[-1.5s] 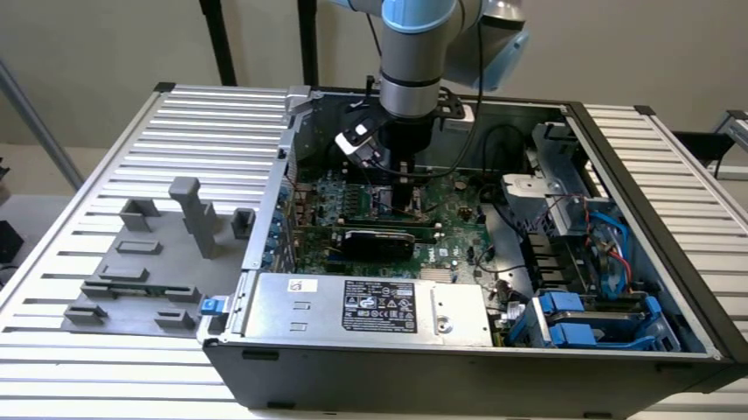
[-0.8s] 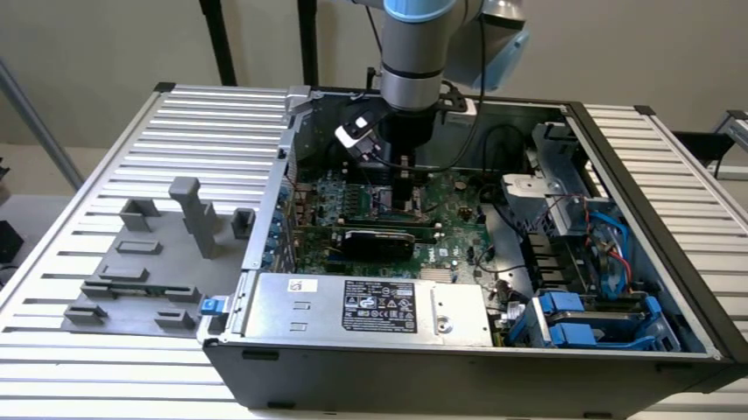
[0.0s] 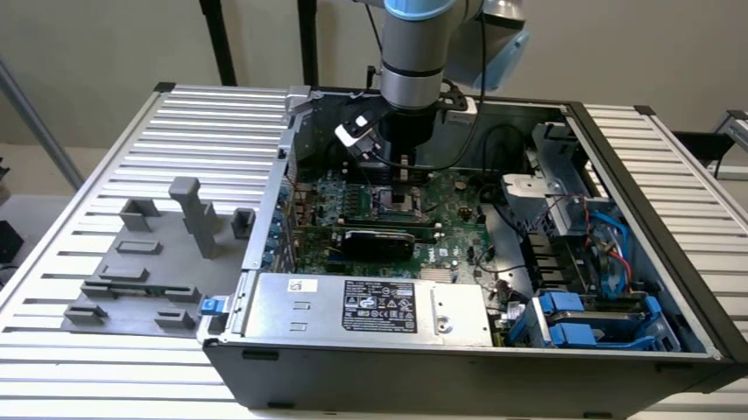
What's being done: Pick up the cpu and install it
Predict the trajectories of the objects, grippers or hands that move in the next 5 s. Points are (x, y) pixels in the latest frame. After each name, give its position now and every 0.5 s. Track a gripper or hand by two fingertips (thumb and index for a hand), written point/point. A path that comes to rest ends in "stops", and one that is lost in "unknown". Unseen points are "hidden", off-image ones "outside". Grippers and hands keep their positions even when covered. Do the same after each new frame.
black camera cable: (469, 134) (469, 134) (469, 134) (469, 134) (469, 134) (480, 127) (495, 119) (513, 117) (531, 115) (545, 117) (555, 121)
gripper: (398, 203)/(397, 193) (397, 199)/(397, 198) (397, 198)/(397, 198) (397, 198)/(397, 198) (397, 198)/(397, 198) (403, 196)/(403, 196) (413, 189)/(413, 189) (427, 182)/(427, 182) (442, 177)/(442, 177) (457, 176)/(457, 176) (471, 177)/(471, 177)

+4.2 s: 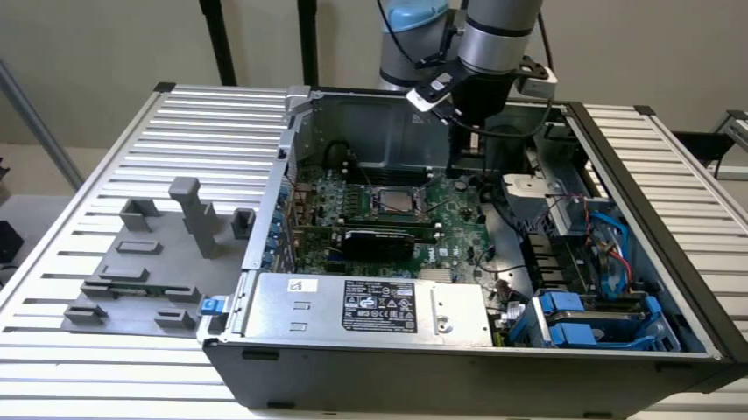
metal CPU socket cover: (428, 190) (428, 190) (428, 190) (428, 190) (428, 190) (428, 190) (426, 189) (422, 188) (412, 190) (403, 193) (399, 196)
black camera cable: (539, 114) (549, 118) (559, 122) (561, 128) (549, 135) (547, 135) (541, 135) (534, 135) (526, 135) (518, 135) (510, 135)
gripper: (448, 176)/(448, 176) (463, 177)/(462, 176) (476, 179)/(476, 179) (477, 187)/(477, 187) (469, 192)/(469, 192) (461, 193)/(461, 193) (455, 193)/(455, 192) (445, 192)/(445, 192) (434, 191)/(434, 190) (422, 190)/(422, 189) (410, 188)/(410, 188)

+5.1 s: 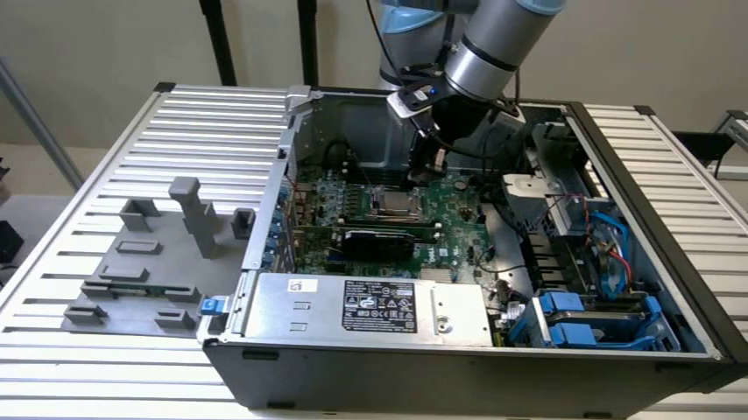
black camera cable: (508, 135) (496, 137) (486, 138) (479, 140) (476, 142) (473, 145) stops
gripper: (407, 188)/(407, 188) (394, 188)/(394, 188) (384, 191)/(384, 191) (377, 195)/(377, 195) (375, 198)/(375, 198) (375, 200)/(375, 200) (374, 202)/(374, 202) (374, 204)/(374, 204) (373, 205)/(373, 205) (373, 203)/(373, 203) (371, 199)/(371, 199)

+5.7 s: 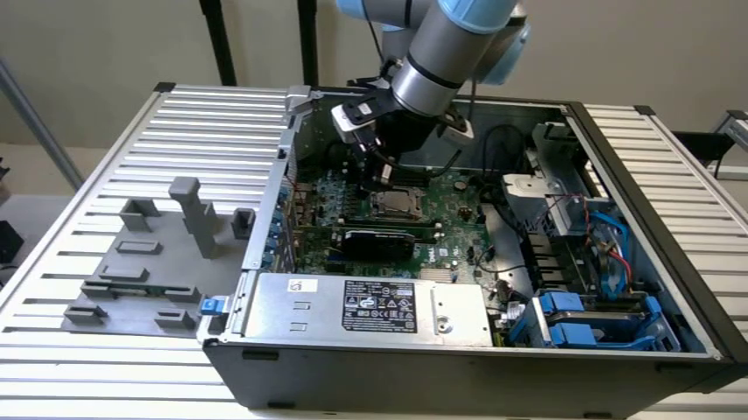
black camera cable: (462, 142) (462, 142) (462, 142) (462, 142) (460, 142) (454, 141) (449, 140) stops
gripper: (363, 197)/(363, 197) (360, 197)/(360, 197) (360, 197)/(360, 197) (360, 197)/(360, 197) (360, 197)/(360, 197) (355, 197)/(355, 197) (346, 197)/(346, 197) (343, 195)/(343, 195) (341, 193)/(341, 193) (336, 191)/(336, 191) (335, 191)/(335, 191)

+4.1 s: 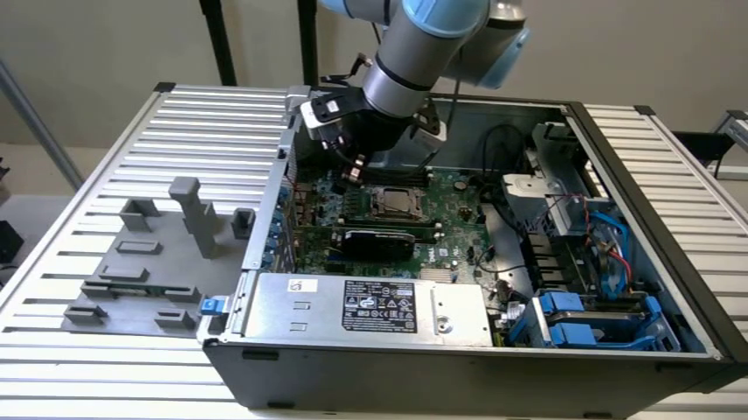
black camera cable: (443, 139) (444, 139) (445, 140) (445, 140) (447, 136) (449, 134) (451, 133) (453, 136) (455, 139) (465, 128) (444, 146)
human hand: outside outside outside (450, 118)/(458, 72) (461, 105)/(472, 44) (467, 105)/(482, 30) (471, 114)/(489, 24) (463, 117)/(480, 39) (456, 120)/(472, 54) (478, 92)/(511, 20) outside

